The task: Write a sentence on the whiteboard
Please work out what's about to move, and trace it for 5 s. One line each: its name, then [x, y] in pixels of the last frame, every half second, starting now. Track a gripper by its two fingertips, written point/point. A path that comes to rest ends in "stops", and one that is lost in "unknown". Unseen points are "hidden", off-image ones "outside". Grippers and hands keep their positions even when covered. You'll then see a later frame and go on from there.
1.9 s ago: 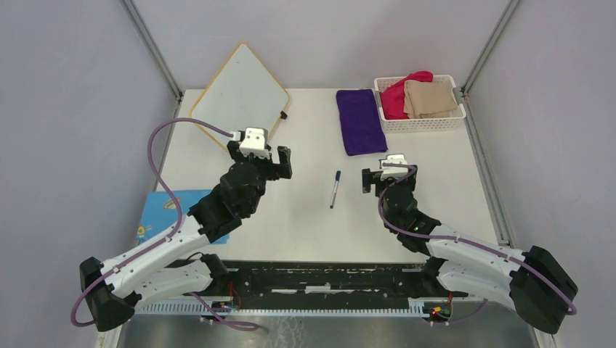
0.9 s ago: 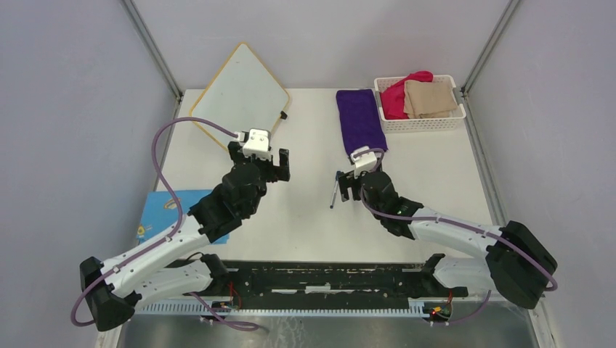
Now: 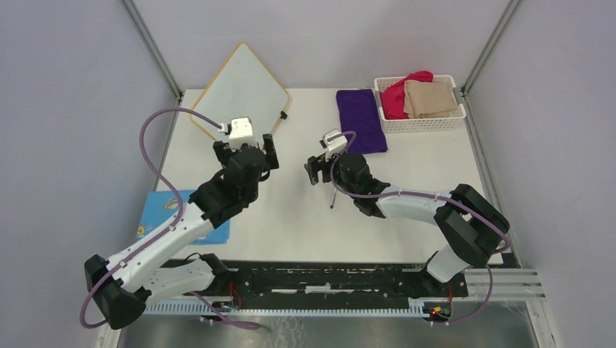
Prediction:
yellow-framed whiteboard: [242, 105] [242, 105] [242, 105] [242, 105] [242, 105] [242, 105] [241, 105] [241, 104] [242, 104] [247, 106] [260, 111]
robot's left gripper: [237, 151]/[267, 146] [258, 147]/[279, 134] [268, 149]/[283, 137] [268, 149]/[281, 138] [264, 150]/[275, 140] [264, 149]/[273, 140] [262, 148]/[270, 141] [261, 148]/[266, 145] [260, 151]/[263, 148] [259, 159]/[263, 157] [262, 165]/[267, 164]
robot's right gripper: [306, 164]/[326, 152] [345, 170]/[370, 162] [358, 175]/[383, 168] [360, 178]/[385, 171] stops

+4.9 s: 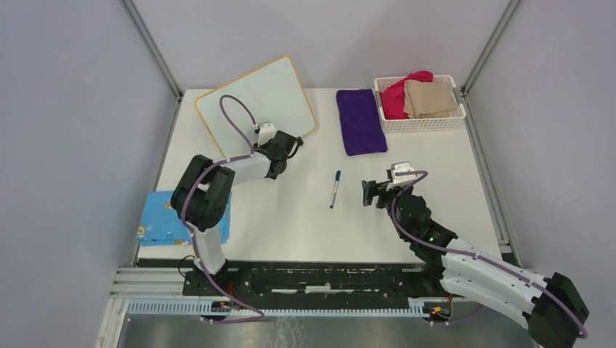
yellow-framed whiteboard: [258, 111] [273, 113] [283, 116] [290, 119] stops
robot's left gripper: [261, 165]/[266, 164] [270, 166]/[275, 165] [279, 165]/[284, 166] [279, 170]/[284, 171] [274, 175]/[286, 176] [263, 161]/[288, 163] [260, 129]/[288, 132] [254, 141]/[282, 147] stops
robot's right gripper: [363, 181]/[389, 175] [365, 181]/[390, 175] [366, 181]/[392, 176] [367, 182]/[393, 176] [369, 183]/[395, 177] [368, 184]/[394, 178] [339, 183]/[363, 173] [327, 193]/[347, 185] [330, 195]/[343, 190] [340, 196]/[346, 193] [335, 188]/[355, 180]

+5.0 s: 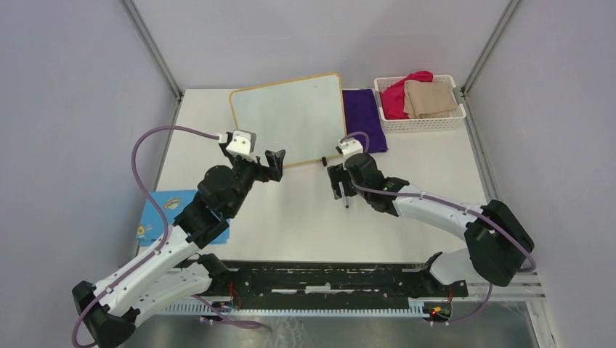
white marker pen: [344, 189] [344, 189] [344, 189] [344, 190] [346, 191] [348, 191] [349, 190] [337, 185] [326, 190] [321, 191] [318, 188]
blue marker cap: hidden [341, 176] hidden hidden hidden hidden [341, 177] [327, 169] [316, 176] [310, 175] [308, 171]
robot's left gripper: [254, 142]/[283, 149] [252, 142]/[281, 148] [254, 143]/[282, 149] [255, 143]/[284, 150] [256, 144]/[284, 150] [257, 144]/[285, 151] [259, 145]/[287, 152] [275, 139]/[300, 146] [300, 151]/[317, 165] [307, 165]/[320, 179] [313, 170]/[320, 178]
robot's right gripper: [333, 184]/[355, 176] [343, 175]/[365, 169] [340, 181]/[353, 175] [342, 186]/[351, 181] [342, 188]/[349, 184] [344, 186]/[347, 184] [349, 188]/[349, 188] [336, 173]/[336, 173] [320, 188]/[320, 188] [317, 187]/[317, 187] [316, 186]/[316, 186]

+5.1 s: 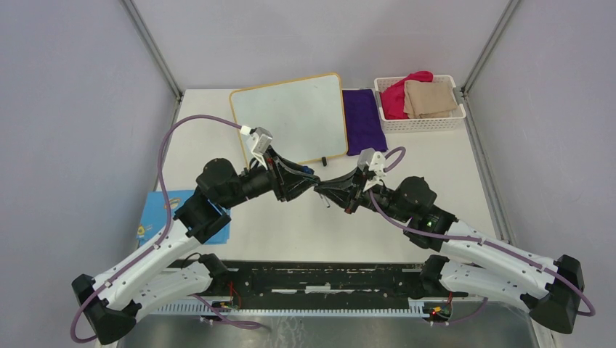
white marker pen: [318, 187] [317, 187] [314, 187] [312, 193] [312, 200] [312, 200] [313, 200] [330, 197] [365, 175] [373, 179] [382, 181]
blue marker cap: [308, 170] [308, 170] [304, 171] [301, 177] [300, 181] [299, 181] [296, 176] [279, 162] hidden hidden hidden
robot's left gripper: [314, 171]/[319, 178] [315, 171]/[320, 178] [316, 174]/[317, 175] [314, 181]/[314, 182] [313, 186]/[313, 187] [311, 185]/[312, 186] [311, 182]/[311, 183] [290, 155]/[291, 157] [286, 176]/[287, 176] [299, 195]/[301, 195] [339, 189]/[340, 190]
robot's right gripper: [316, 185]/[316, 185] [315, 186]/[315, 186] [313, 190]/[315, 185] [304, 209]/[308, 187] [301, 204]/[301, 193] [300, 198]/[300, 198] [302, 196]/[302, 195] [314, 192]/[314, 192] [360, 166]/[361, 166] [367, 174]/[367, 174] [377, 175]/[377, 175]

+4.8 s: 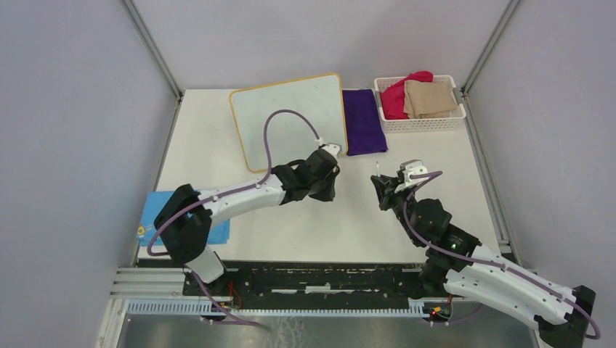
white marker pen: [380, 181] [385, 180] [387, 179] [388, 179] [389, 179] [386, 179] [370, 179] [354, 180] [341, 178] [332, 180] [340, 177]
robot's left gripper: [330, 193]/[331, 193] [350, 187]/[352, 187] [355, 194]/[356, 195] [353, 195]/[357, 196] [352, 194]/[358, 196] [350, 188]/[364, 192] [320, 173]/[344, 179] [250, 152]/[280, 151] [250, 157]/[279, 159] [294, 161]/[318, 176] [284, 129]/[304, 136]
robot's right gripper: [375, 175]/[375, 175] [379, 175]/[379, 175] [381, 175]/[381, 174] [383, 174]/[383, 173] [383, 174]/[383, 174] [383, 174]/[383, 174] [379, 173]/[379, 173] [350, 179]/[350, 179] [333, 172]/[333, 172] [323, 177]/[323, 177] [336, 170]/[336, 170]

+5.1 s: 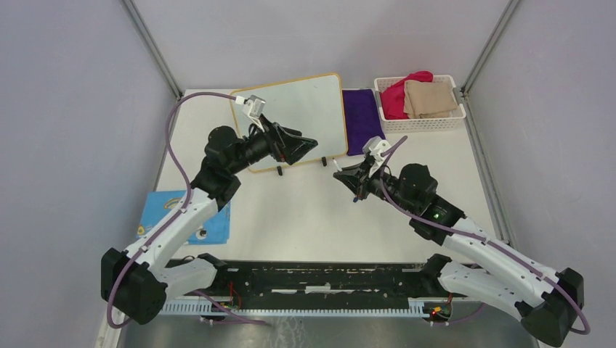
white marker pen: [343, 176] [333, 190] [317, 202] [315, 201] [314, 201] [314, 201] [305, 191] [285, 153] [287, 133] [286, 127] [286, 125]
robot's left gripper: [302, 133]/[316, 141] [306, 152]/[310, 172] [297, 170]/[301, 190] [301, 181]/[303, 197] [309, 189]/[310, 196] [309, 189]/[310, 190] [305, 185]/[305, 185] [269, 145]/[269, 145] [265, 123]/[265, 123] [264, 118]/[264, 118] [265, 117]/[265, 117]
robot's right gripper: [336, 171]/[336, 171] [324, 188]/[324, 187] [305, 199]/[305, 199] [302, 199]/[302, 199] [302, 198]/[302, 198] [302, 197]/[302, 197] [301, 208]/[303, 185] [315, 183]/[325, 156] [305, 165]/[306, 144] [299, 144]/[294, 128] [296, 136]/[292, 124]

